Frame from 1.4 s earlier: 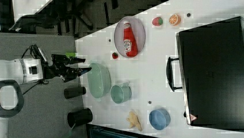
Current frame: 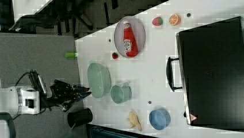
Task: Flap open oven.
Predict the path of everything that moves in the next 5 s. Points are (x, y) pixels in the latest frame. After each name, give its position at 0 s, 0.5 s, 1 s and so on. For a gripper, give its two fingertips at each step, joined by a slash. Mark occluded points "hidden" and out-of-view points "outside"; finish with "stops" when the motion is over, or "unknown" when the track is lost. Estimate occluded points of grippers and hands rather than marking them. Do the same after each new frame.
blue oven door with black handle: (182, 73) (182, 73) (182, 73) (182, 73) (182, 73) (182, 73) (181, 73) (179, 73) (174, 73) stops
black robot gripper: (91, 93)/(89, 89) (113, 90)/(110, 87) (134, 87)/(130, 85) (154, 85)/(150, 84) (172, 82)/(168, 82) (178, 78)/(174, 78) (177, 77)/(174, 77) (174, 76)/(173, 76) (166, 74)/(165, 74) stops

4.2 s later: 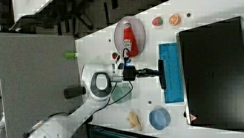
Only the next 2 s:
black robot gripper: (164, 74)/(162, 74) (165, 74)/(163, 74) (166, 75)/(164, 75) (152, 69)/(149, 70) (132, 62)/(129, 62)

